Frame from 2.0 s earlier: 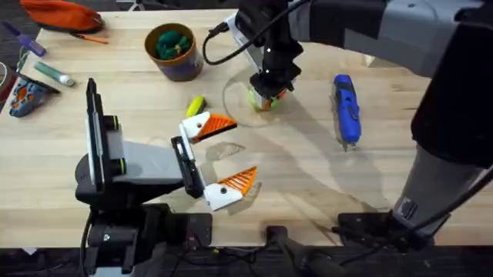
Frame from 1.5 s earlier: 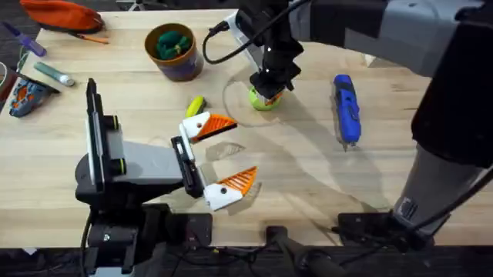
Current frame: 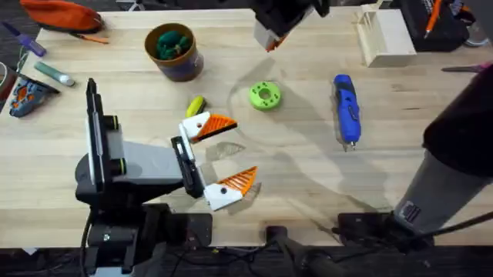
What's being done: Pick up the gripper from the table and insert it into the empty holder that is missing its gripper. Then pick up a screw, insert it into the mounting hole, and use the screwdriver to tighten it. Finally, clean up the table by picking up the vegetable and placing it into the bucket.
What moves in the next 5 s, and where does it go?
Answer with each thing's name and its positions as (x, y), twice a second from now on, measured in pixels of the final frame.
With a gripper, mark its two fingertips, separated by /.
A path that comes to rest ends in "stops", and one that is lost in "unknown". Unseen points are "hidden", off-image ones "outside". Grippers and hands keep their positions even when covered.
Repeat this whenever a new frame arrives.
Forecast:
right gripper: (267, 52)/(270, 49) (238, 81)/(241, 78) (211, 110)/(214, 108) (201, 123)/(204, 121) (197, 128)/(200, 125) stops

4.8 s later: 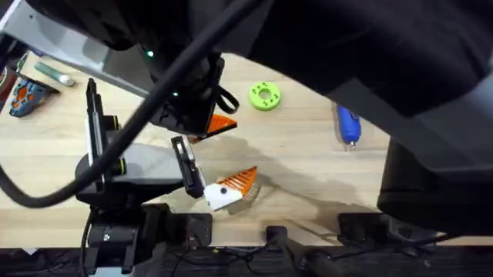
right gripper: (197, 128)/(200, 125) (197, 128)/(200, 126) (197, 128)/(200, 126) (197, 128)/(200, 125) (197, 128)/(200, 125) (197, 128)/(200, 125) (197, 128)/(200, 125) (197, 128)/(200, 125) (197, 129)/(201, 124) (197, 132)/(203, 121) (196, 139)/(214, 108)

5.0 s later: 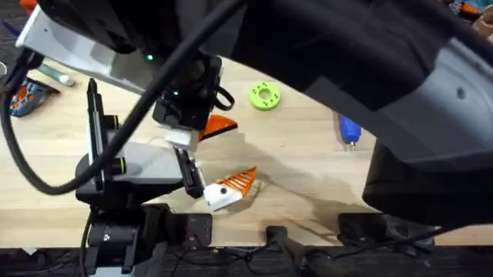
small black screw: hidden hidden (200, 125) (200, 125) (200, 125) (200, 125) (200, 125) (200, 125) (200, 125) (202, 131) (204, 139)
left gripper: (237, 125)/(257, 167) (237, 125)/(257, 167) (237, 125)/(257, 167) (237, 125)/(257, 167) (237, 125)/(257, 167) (237, 125)/(257, 167) (237, 125)/(257, 167) (237, 125)/(257, 167) (237, 125)/(257, 167) (240, 130)/(254, 161) (243, 136)/(250, 153)
right gripper: (196, 139)/(214, 108) (188, 145)/(219, 95) (185, 130)/(227, 74) (190, 112)/(240, 58) (199, 95)/(255, 47) (231, 80)/(296, 42) (296, 68)/(374, 54) (332, 72)/(407, 73) (345, 88)/(406, 90) (347, 91)/(405, 93) (347, 91)/(405, 93)

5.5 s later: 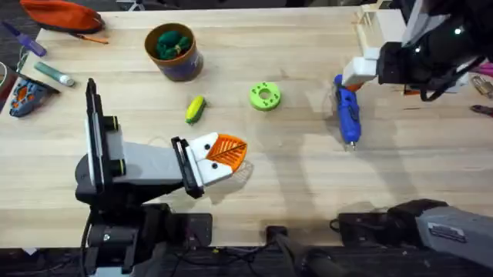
blue electric screwdriver: (347, 110) (347, 110) (347, 110) (347, 110) (347, 110) (347, 110) (347, 110) (347, 110) (347, 109) (351, 92) (359, 34)
right gripper: (347, 91)/(405, 93) (341, 92)/(397, 96) (340, 95)/(384, 98) (334, 95)/(375, 96) (331, 99)/(370, 100) (329, 104)/(367, 105) (331, 104)/(364, 105) (334, 104)/(360, 105) (337, 104)/(357, 105) (341, 83)/(361, 87) (349, 9)/(374, 14)

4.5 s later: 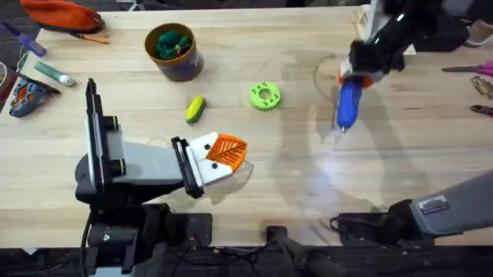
blue electric screwdriver: (351, 92) (359, 34) (344, 6) (320, 3) (294, 6) (274, 19) (275, 35) (272, 40) (268, 38) (265, 37) (260, 36)
right gripper: (341, 83)/(361, 87) (349, 9)/(374, 14) (333, 0)/(364, 0) outside outside (258, 3)/(261, 1) (263, 21)/(266, 8) (262, 27)/(265, 10) (259, 25)/(261, 8) (255, 24)/(257, 7) (249, 22)/(252, 6)

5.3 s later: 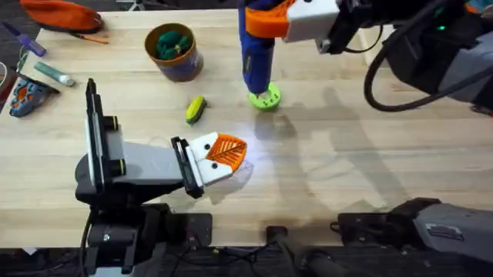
blue electric screwdriver: (256, 35) (243, 40) (218, 50) (198, 63) (183, 74) (178, 74) (173, 74) (171, 74) (171, 76) (170, 72) (181, 62)
right gripper: (246, 21)/(248, 5) (232, 32)/(234, 11) (206, 59)/(207, 20) (187, 83)/(186, 37) (172, 100)/(171, 51) (167, 95)/(165, 50) (161, 95)/(160, 49) (159, 94)/(158, 49) (158, 93)/(158, 51) (157, 91)/(157, 47) (167, 75)/(167, 37)

